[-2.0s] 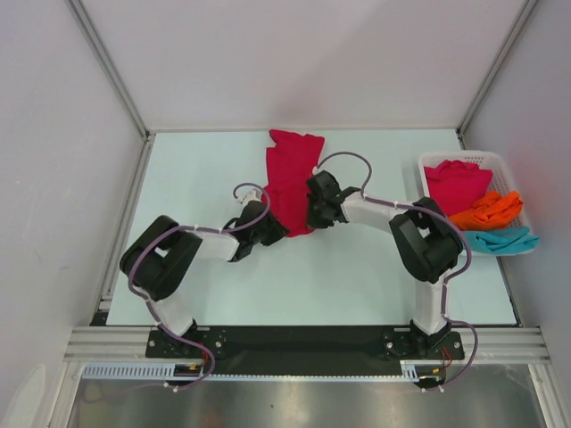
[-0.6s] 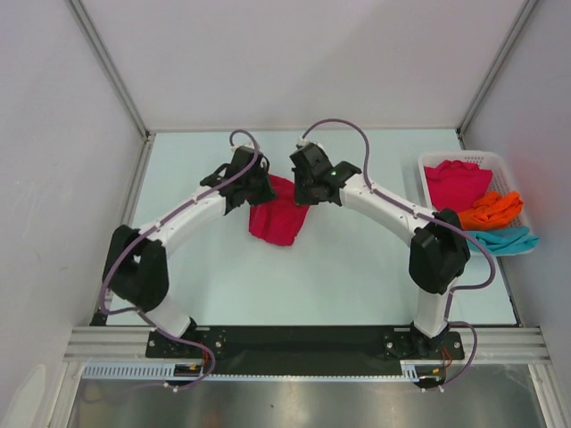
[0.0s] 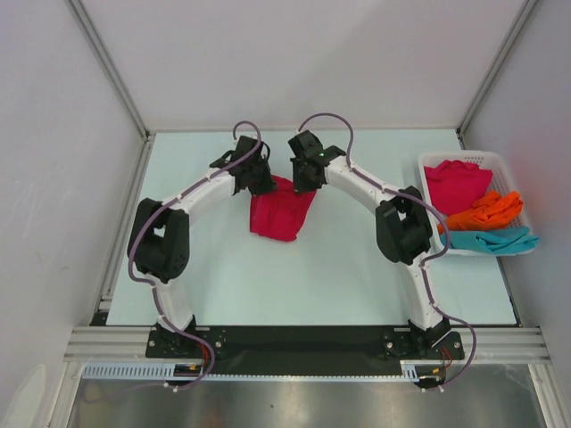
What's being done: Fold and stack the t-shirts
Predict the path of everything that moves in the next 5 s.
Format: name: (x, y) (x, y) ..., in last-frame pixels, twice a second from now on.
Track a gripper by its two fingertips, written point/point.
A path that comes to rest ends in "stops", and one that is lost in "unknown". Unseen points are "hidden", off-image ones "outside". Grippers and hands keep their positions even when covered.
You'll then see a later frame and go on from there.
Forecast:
red t-shirt: (280, 208) (280, 205) (279, 203) (279, 202) (281, 202) (282, 202) (284, 203) (285, 204) (277, 204) (252, 202) (209, 209)
robot's left gripper: (275, 189)/(275, 189) (276, 182)/(276, 182) (248, 194)/(272, 183) (242, 201)/(266, 189) (240, 214)/(265, 203) (241, 219)/(266, 207) (254, 222)/(279, 213) (270, 216)/(297, 214) (261, 225)/(286, 220) (262, 222)/(263, 221) (195, 228)/(196, 228)
robot's right gripper: (301, 191)/(301, 191) (303, 183)/(303, 183) (312, 183)/(321, 182) (283, 201)/(293, 200) (286, 214)/(295, 213) (289, 212)/(297, 211) (301, 181)/(311, 181) (331, 210)/(342, 211) (337, 204)/(348, 205) (344, 195)/(354, 196) (343, 195)/(353, 196)

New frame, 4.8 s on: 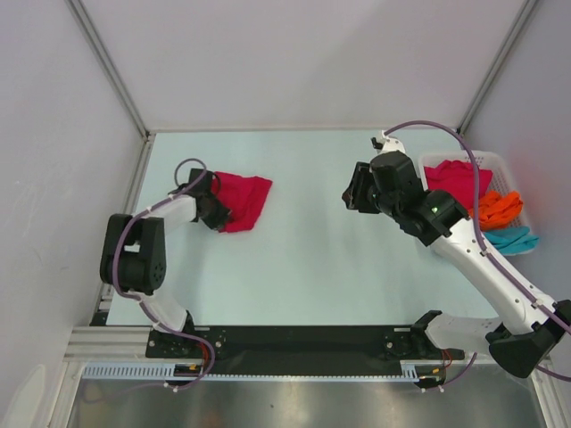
red t-shirt: (238, 201) (171, 219) (161, 226) (161, 226) (159, 226) (157, 229) stops
robot's left gripper: (229, 223)/(230, 223) (166, 238)/(166, 238) (159, 252)/(169, 232) (137, 211)/(153, 185) (195, 232)/(212, 211) (181, 246)/(196, 222) (169, 251)/(184, 226) (163, 214)/(181, 191) (160, 236)/(175, 212) (169, 240)/(178, 214) (166, 178)/(179, 164)
robot's right gripper: (345, 195)/(355, 196) (337, 193)/(348, 194) (332, 194)/(341, 195) (325, 196)/(334, 196) (326, 198)/(335, 198) (327, 199)/(336, 199) (327, 200)/(335, 200) (324, 204)/(332, 204) (326, 202)/(335, 202) (327, 203)/(335, 203) (323, 207)/(331, 207)

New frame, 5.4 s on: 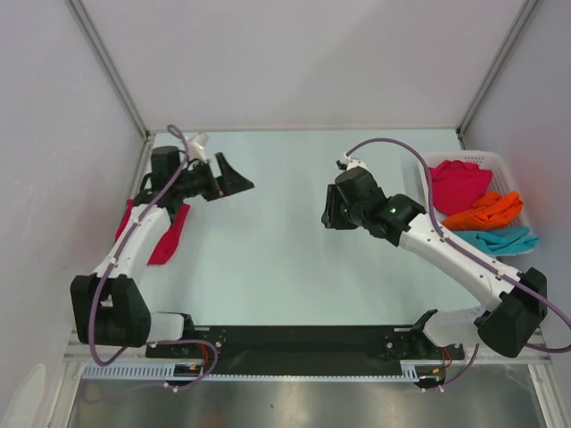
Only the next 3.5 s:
robot's left gripper: (235, 189)/(252, 184) (280, 174)/(305, 192) (306, 191)/(328, 216) (310, 180)/(334, 205) (309, 177)/(336, 200) (304, 181)/(331, 193) (293, 190)/(317, 198) (297, 193)/(320, 202)
robot's right gripper: (323, 219)/(331, 219) (320, 232)/(330, 232) (330, 225)/(341, 226) (332, 223)/(343, 225) (331, 224)/(343, 225) (367, 189)/(382, 196) (408, 184)/(423, 198) (418, 186)/(434, 201)

